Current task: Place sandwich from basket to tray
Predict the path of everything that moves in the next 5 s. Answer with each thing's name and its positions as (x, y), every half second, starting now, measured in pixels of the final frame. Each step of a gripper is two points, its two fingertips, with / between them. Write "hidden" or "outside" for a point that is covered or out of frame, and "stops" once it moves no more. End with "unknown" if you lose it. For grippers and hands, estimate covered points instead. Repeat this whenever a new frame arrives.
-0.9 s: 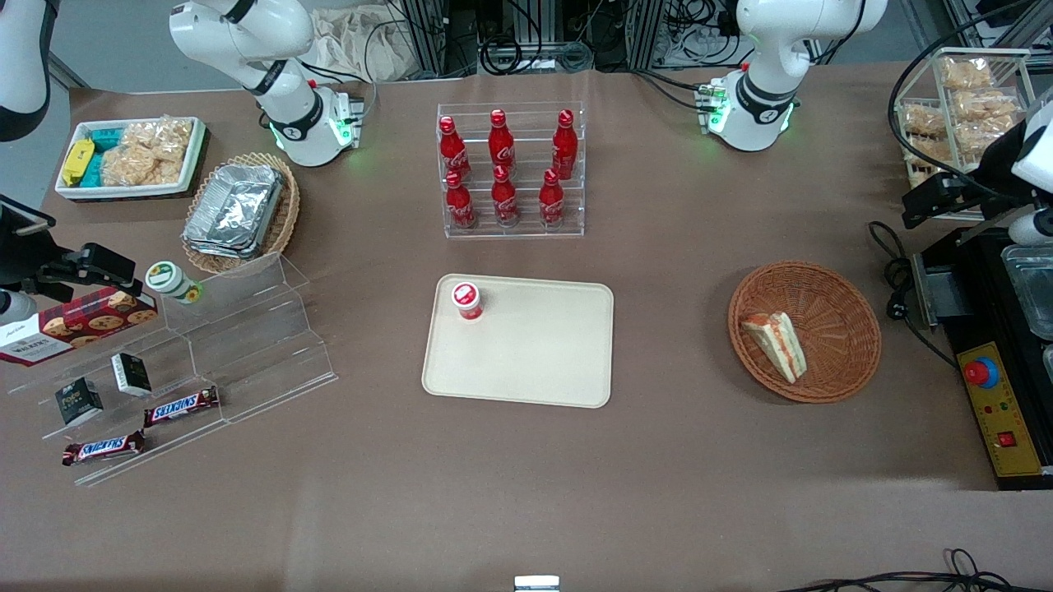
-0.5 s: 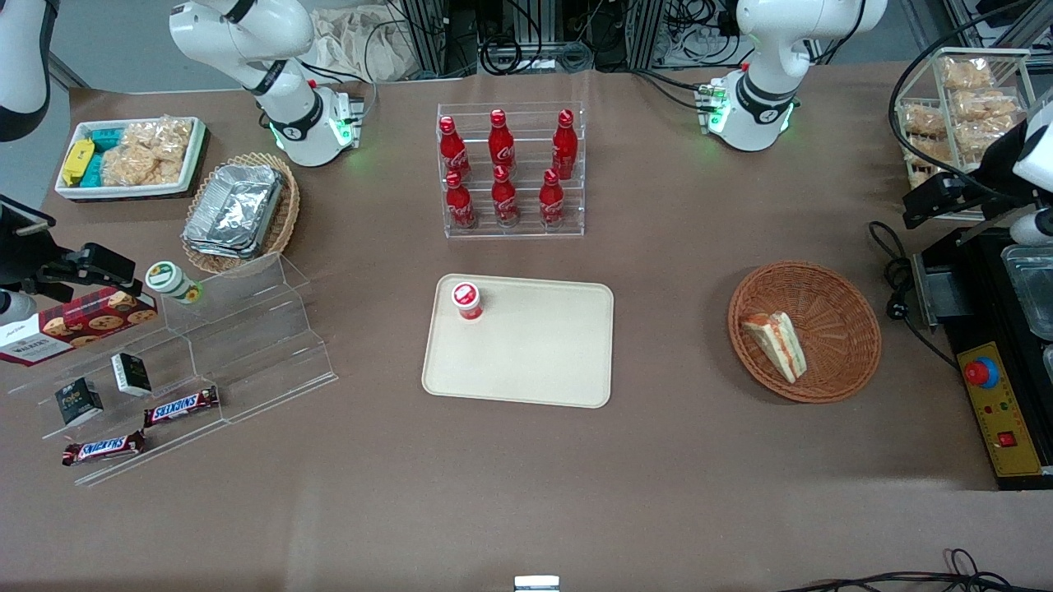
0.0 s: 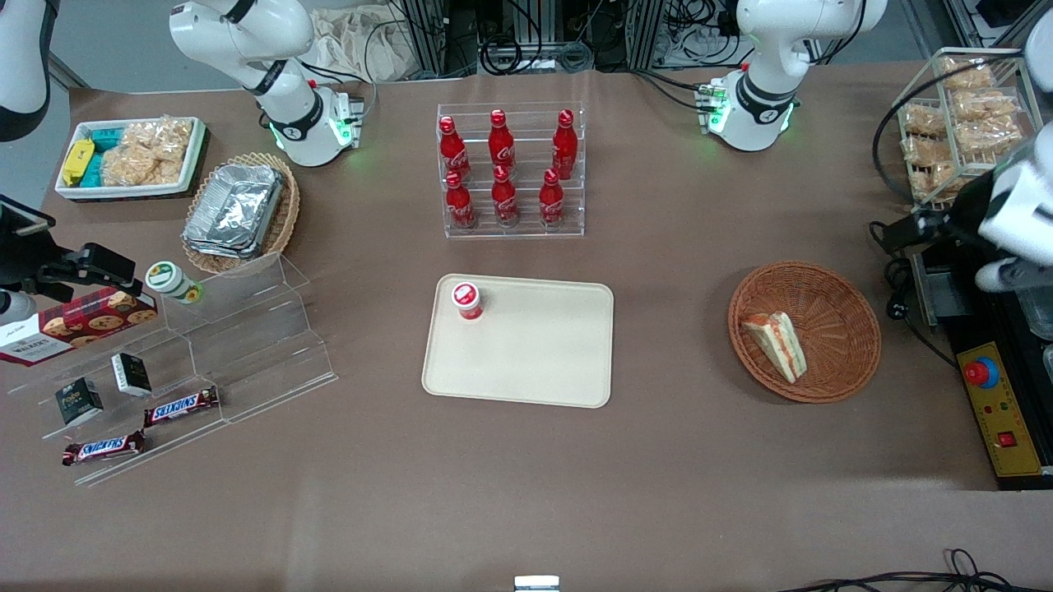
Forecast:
wrapped triangular sandwich: (777, 345) (777, 345) (777, 345) (781, 346) (792, 348) (809, 336) (792, 283) (683, 248) (624, 308) (580, 352) (575, 354)
gripper: (886, 262)/(949, 250) (805, 342)/(852, 318) (774, 352)/(813, 329) (760, 350)/(793, 330) (772, 349)/(785, 341) (803, 333)/(812, 328) (784, 273)/(794, 270) (672, 228)/(682, 225) (590, 291)/(599, 289) (573, 342)/(581, 341) (566, 351)/(575, 349)

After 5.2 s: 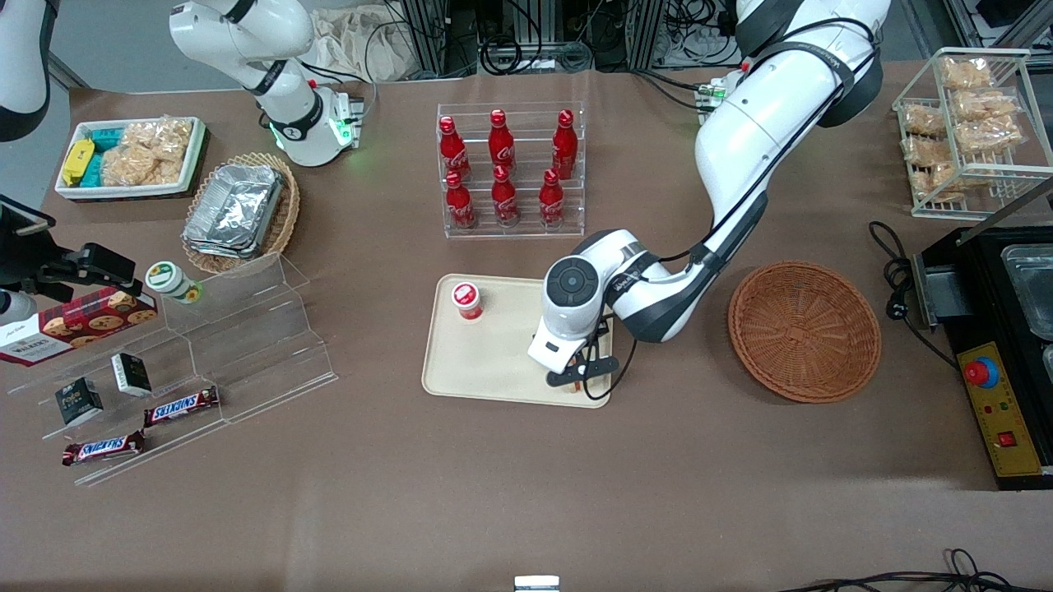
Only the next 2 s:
gripper: (561, 354)/(580, 349) (561, 364)/(605, 342) (661, 329)/(709, 296) (776, 321)/(832, 295) (888, 290)/(952, 277)

